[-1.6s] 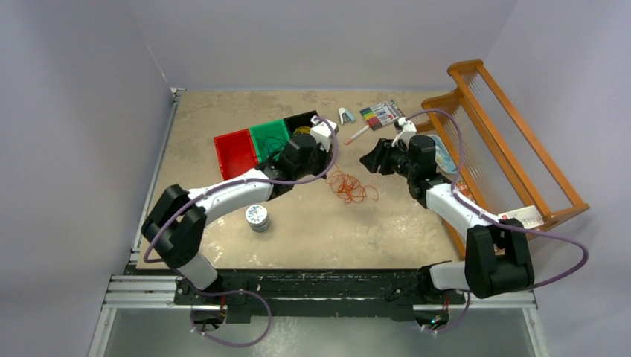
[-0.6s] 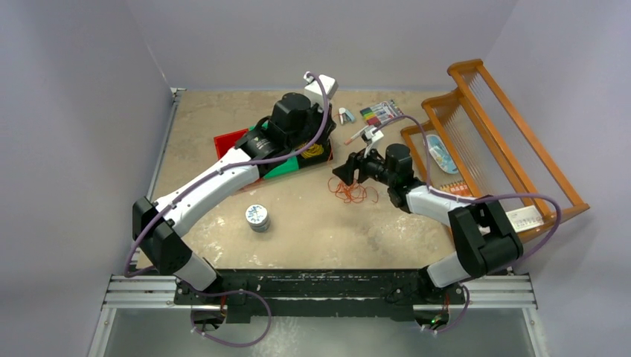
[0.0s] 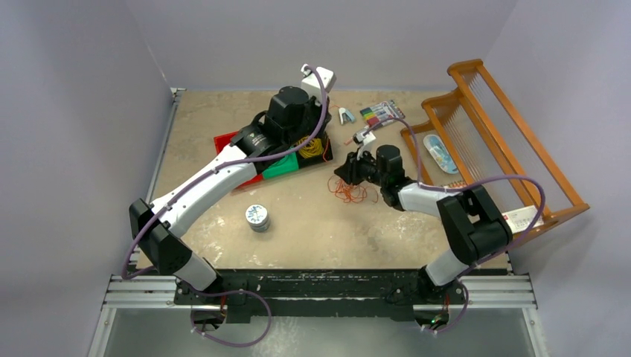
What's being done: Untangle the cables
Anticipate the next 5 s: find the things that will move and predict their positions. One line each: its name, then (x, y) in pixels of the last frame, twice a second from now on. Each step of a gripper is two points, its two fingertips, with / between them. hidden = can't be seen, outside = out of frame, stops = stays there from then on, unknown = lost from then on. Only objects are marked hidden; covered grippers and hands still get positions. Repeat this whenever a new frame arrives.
thin orange cable: (340, 160) (341, 133) (345, 109) (306, 118) (266, 133) (246, 145) (243, 148) (242, 149) (239, 151) stops
thin orange cable: (350, 189) (356, 181) stops
robot's left gripper: (329, 115)/(330, 116) (312, 124)/(313, 124) (308, 130)/(310, 130) (278, 129)/(279, 129) (242, 150)/(243, 150) (234, 160)/(235, 160) (229, 159)/(236, 154) (218, 155)/(228, 148) (202, 144)/(216, 136) (190, 145)/(207, 137) (190, 146)/(206, 138)
robot's right gripper: (335, 170)/(338, 168) (348, 133)/(348, 133) (358, 110)/(358, 110) (326, 117)/(326, 117) (266, 120)/(266, 120) (245, 131)/(245, 131) (245, 132)/(245, 132) (245, 138)/(245, 138) (241, 141)/(241, 141) (243, 149)/(243, 149) (241, 147)/(241, 147)

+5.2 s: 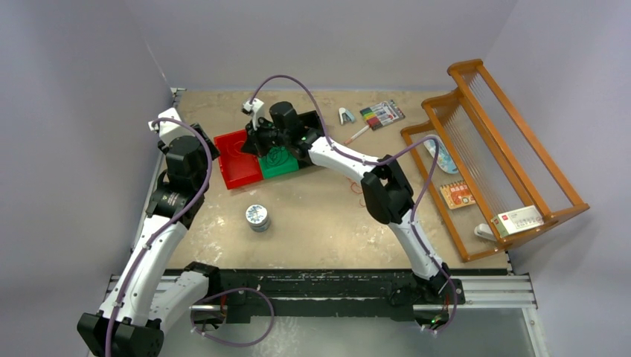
robot's left gripper: (189, 146)/(206, 138) (190, 148)/(206, 140) (188, 148)/(204, 140) (187, 148)/(204, 140) (197, 148)/(213, 141) (223, 146)/(238, 141) (247, 149)/(262, 146) stops
robot's right gripper: (241, 150)/(241, 150) (234, 153)/(234, 153) (231, 158)/(232, 158) (230, 160)/(234, 155) (248, 136)/(255, 130) (340, 138)/(351, 137) (363, 157)/(375, 163) (364, 159)/(373, 167) (360, 149)/(368, 157) (360, 152)/(365, 157) (365, 143)/(365, 143)

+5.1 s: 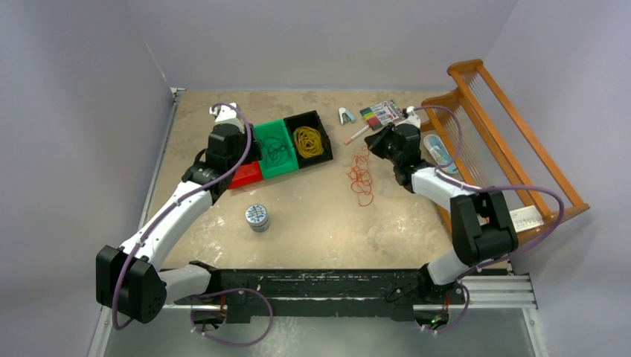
thin orange cable: (360, 173) (366, 158) (357, 174) (347, 182) (343, 186) (338, 193) (329, 191) (318, 183) stops
thin orange cable: (362, 183) (367, 167) (361, 182) (350, 188) (346, 191) (342, 198) (333, 197) (322, 192) stops
thin orange cable: (363, 187) (368, 171) (362, 186) (351, 191) (347, 195) (344, 200) (335, 200) (323, 195) stops
robot's left gripper: (243, 147)/(259, 145) (256, 142)/(272, 140) (268, 144)/(283, 143) (267, 144)/(282, 143) (261, 143)/(276, 141) (281, 142)/(295, 144) (288, 151)/(299, 157) (292, 147)/(302, 154) (300, 149)/(309, 156) (303, 147)/(313, 154) (310, 142)/(319, 150)
robot's right gripper: (367, 138)/(367, 138) (369, 127)/(369, 127) (357, 147)/(357, 147) (340, 158)/(340, 158) (344, 158)/(344, 158) (333, 170)/(333, 170) (322, 163)/(322, 163) (317, 154)/(317, 154) (314, 149)/(314, 149) (312, 153)/(312, 153) (311, 153)/(311, 153)

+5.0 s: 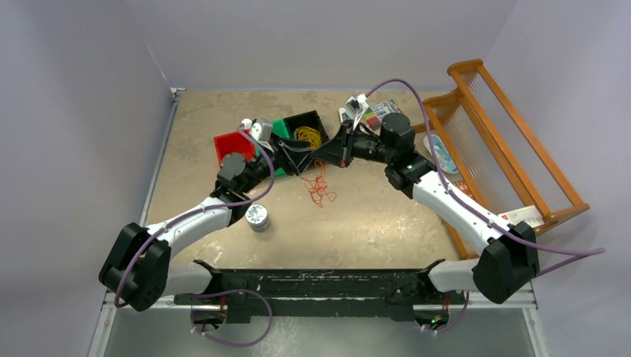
thin orange cable: (315, 182) (314, 183) (312, 179) (312, 178) (313, 170) (313, 141) (309, 108) (302, 107) (266, 119) (243, 133) (235, 147)
thin orange cable: (319, 190) (317, 194) (314, 191) (316, 189) (317, 188) (318, 192) (324, 212) (329, 220) stops
thin orange cable: (320, 193) (318, 198) (315, 195) (317, 194) (317, 193) (319, 197) (324, 216) (329, 225) stops
robot's left gripper: (310, 142)/(319, 150) (318, 144)/(318, 145) (314, 141)/(315, 142) (314, 136)/(314, 137) (316, 130)/(317, 131) (316, 100)/(317, 101) (315, 68)/(315, 69) (298, 72)/(299, 72) (256, 93)/(257, 93) (240, 112)/(241, 112) (229, 118)/(230, 118)
robot's right gripper: (311, 153)/(311, 153) (313, 151)/(314, 149) (324, 149)/(337, 137) (310, 159)/(320, 144) (301, 157)/(306, 151) (307, 173)/(309, 170) (316, 189)/(317, 187) (322, 187)/(327, 183) (331, 169)/(340, 164) (333, 165)/(343, 160) (335, 165)/(345, 160)

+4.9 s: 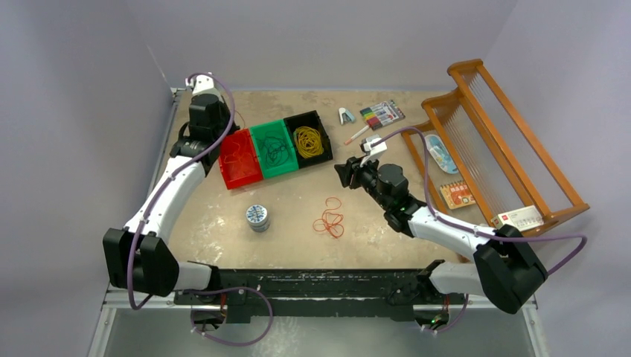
thin orange cable: (235, 146) (235, 152) (236, 156) stops
robot's left gripper: (230, 117)/(231, 117) (226, 122)/(227, 121) (225, 119)/(226, 119) (229, 138)/(230, 137) (232, 147)/(233, 147) (232, 155)/(233, 154) (233, 156)/(235, 155) (225, 144)/(234, 140) (224, 141)/(234, 136) (259, 151)/(271, 149) (276, 164)/(287, 164)
robot's right gripper: (335, 165)/(345, 160) (334, 167)/(344, 162) (332, 164)/(342, 159) (332, 166)/(343, 161) (334, 167)/(344, 162) (335, 167)/(346, 162) (336, 166)/(347, 161) (337, 164)/(351, 159) (338, 167)/(353, 162) (341, 180)/(356, 177) (336, 196)/(348, 196)

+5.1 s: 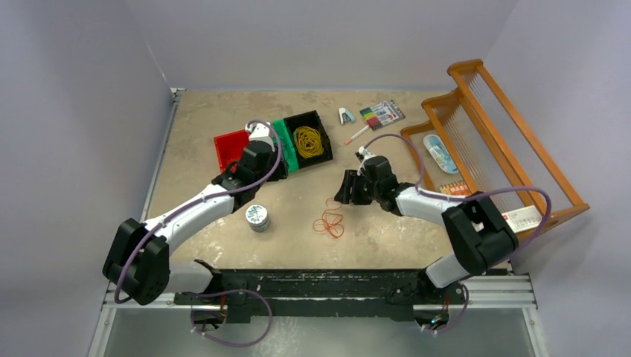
thin orange cable: (329, 217) (329, 217) (329, 217) (329, 216) (330, 201) (331, 171) (329, 157) (331, 155) (334, 153) (346, 124) (355, 103)
thin orange cable: (329, 225) (329, 225) (329, 225) (329, 224) (330, 210) (331, 179) (329, 169) (333, 173) (338, 178) (344, 187) (349, 191)
robot's left gripper: (276, 165)/(287, 165) (276, 165)/(288, 164) (277, 163)/(289, 163) (278, 163)/(289, 162) (283, 160)/(295, 160) (304, 161)/(316, 164) (316, 159)/(329, 166) (324, 148)/(334, 152) (340, 170)/(343, 172) (336, 188)/(338, 189) (333, 197)/(335, 199)
robot's right gripper: (335, 198)/(347, 198) (334, 199)/(340, 199) (333, 201)/(339, 201) (332, 203)/(337, 204) (335, 183)/(335, 183) (334, 153)/(334, 153) (331, 140)/(331, 140) (327, 143)/(327, 143) (331, 127)/(331, 127) (347, 100)/(347, 100) (378, 74)/(378, 74)

